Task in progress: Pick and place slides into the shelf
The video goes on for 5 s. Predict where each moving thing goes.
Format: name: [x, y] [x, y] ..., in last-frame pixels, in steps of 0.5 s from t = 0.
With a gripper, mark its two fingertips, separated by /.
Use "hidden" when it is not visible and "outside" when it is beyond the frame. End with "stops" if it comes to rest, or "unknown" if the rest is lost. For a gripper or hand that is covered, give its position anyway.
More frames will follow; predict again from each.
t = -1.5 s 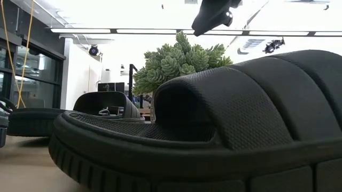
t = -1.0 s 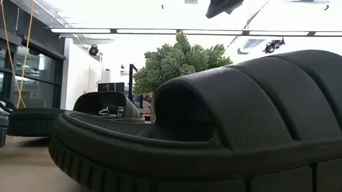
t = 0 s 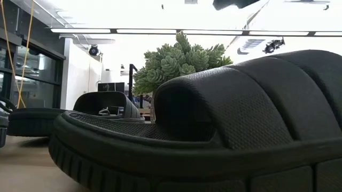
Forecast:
black slide sandal: [235, 133] [235, 133] [235, 133] [235, 133] [234, 133] [231, 133] [226, 127] [227, 93] [217, 53] [208, 13] [206, 9]
robot's right gripper: [237, 5]/[218, 7] [268, 25]/[239, 17] [265, 45]/[225, 31] [305, 69]/[238, 48] [269, 81]/[211, 52] [245, 120]/[194, 81] [216, 104]/[193, 85] [193, 86]/[191, 83] [188, 67]/[188, 67] outside [168, 0]/[168, 0]

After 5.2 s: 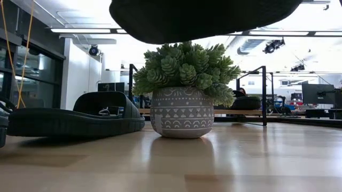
black slide sandal: [206, 11] [200, 19] [197, 33] [196, 42] [198, 38] [213, 28] [228, 18] [230, 23] [217, 48] [213, 57] [208, 66]
robot's left gripper: outside outside outside outside outside outside outside outside [85, 5]/outside [79, 6]/outside [84, 16]/[77, 4]
robot's right gripper: [170, 7]/[170, 7] [178, 21]/[178, 21] [186, 37]/[186, 37] [185, 51]/[185, 51] [187, 51]/[187, 51] [202, 27]/[202, 27] [218, 14]/[218, 14] [226, 29]/[226, 29] [214, 47]/[214, 47] [208, 63]/[208, 63] [206, 67]/[206, 67]

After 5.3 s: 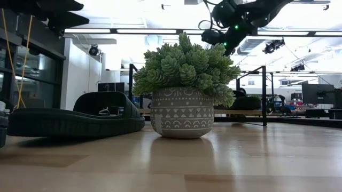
black slide sandal: [206, 72] [206, 80] [206, 87] [206, 93] [206, 95] [206, 97] [207, 98] stops
robot's left gripper: [93, 20]/[88, 8] [96, 22]/[91, 9] [97, 16]/[92, 3] stops
robot's right gripper: [205, 69]/[205, 69] [203, 83]/[203, 83] [207, 86]/[207, 86] [211, 88]/[211, 88] [212, 89]/[212, 89] [214, 90]/[214, 90] [215, 90]/[215, 90] [215, 92]/[217, 90] [214, 95]/[217, 92] [213, 96]/[216, 91] [209, 87]/[213, 82]

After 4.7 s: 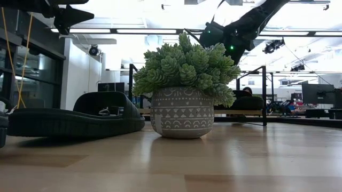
robot's left gripper: [98, 15]/[93, 2] [97, 15]/[93, 2] [95, 9]/outside [103, 9]/outside outside outside [97, 15]/[79, 17] [93, 41]/[73, 47] [101, 59]/[84, 68] [103, 76]/[85, 89] [114, 84]/[102, 96]
robot's right gripper: [211, 95]/[215, 90] [206, 83]/[211, 78] [202, 76]/[206, 71] [202, 56]/[207, 52] [200, 50]/[205, 48] [198, 48]/[204, 45] [194, 40]/[199, 39] [191, 39]/[197, 39] [189, 37]/[195, 38] stops

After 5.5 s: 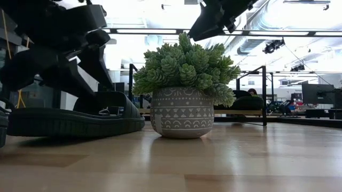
black slide sandal: [83, 117] [83, 117] [83, 117] [83, 116] [84, 115] [83, 111] [87, 96] [91, 82] [104, 75] [117, 68] [134, 66]
robot's left gripper: [115, 85]/[103, 98] [120, 89]/[108, 104] [124, 95]/[115, 111] [123, 98]/[118, 108] [121, 103]/[120, 104] [120, 102]/[120, 102] [123, 86]/[123, 88] [125, 69]/[124, 70] [130, 65]/[130, 65] [137, 63]/[137, 65] [150, 62]/[150, 63]
robot's right gripper: [188, 37]/[194, 39] [189, 38]/[194, 41] [189, 39]/[195, 41] [189, 39]/[195, 41] [189, 39]/[195, 41] [189, 39]/[195, 41] [191, 42]/[197, 44] [194, 46]/[199, 47] [196, 46]/[200, 45] [196, 49]/[202, 48] [198, 58]/[203, 57]

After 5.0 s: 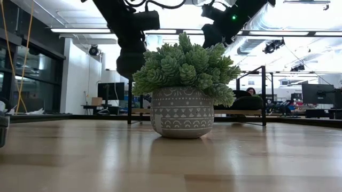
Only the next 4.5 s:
black slide sandal: [134, 66] [146, 68] [154, 75] [155, 79] [155, 82] [151, 84] [151, 84] [151, 84] [145, 93] [144, 94]
black metal and wood shelf: [197, 96] [197, 96] [197, 96] [197, 96] [197, 96] [197, 96] [195, 96] [195, 96] [187, 96] [184, 96]
black slide sandal: [242, 101] [242, 101] [242, 101] [242, 101] [241, 101] [241, 101] [240, 101] [240, 101] [232, 101] [230, 101]
robot's left gripper: [150, 62]/[150, 63] [160, 68]/[160, 69] [163, 68]/[163, 68] [158, 71]/[158, 71] [157, 75]/[157, 76] [156, 78]/[157, 79] [154, 79]/[154, 80] [155, 81]/[155, 81] [153, 89]/[154, 90] [151, 89]/[151, 90]
robot's right gripper: [198, 58]/[203, 57] [199, 62]/[203, 61] [200, 64]/[203, 63] [204, 74]/[207, 73] [201, 72]/[204, 72] stops

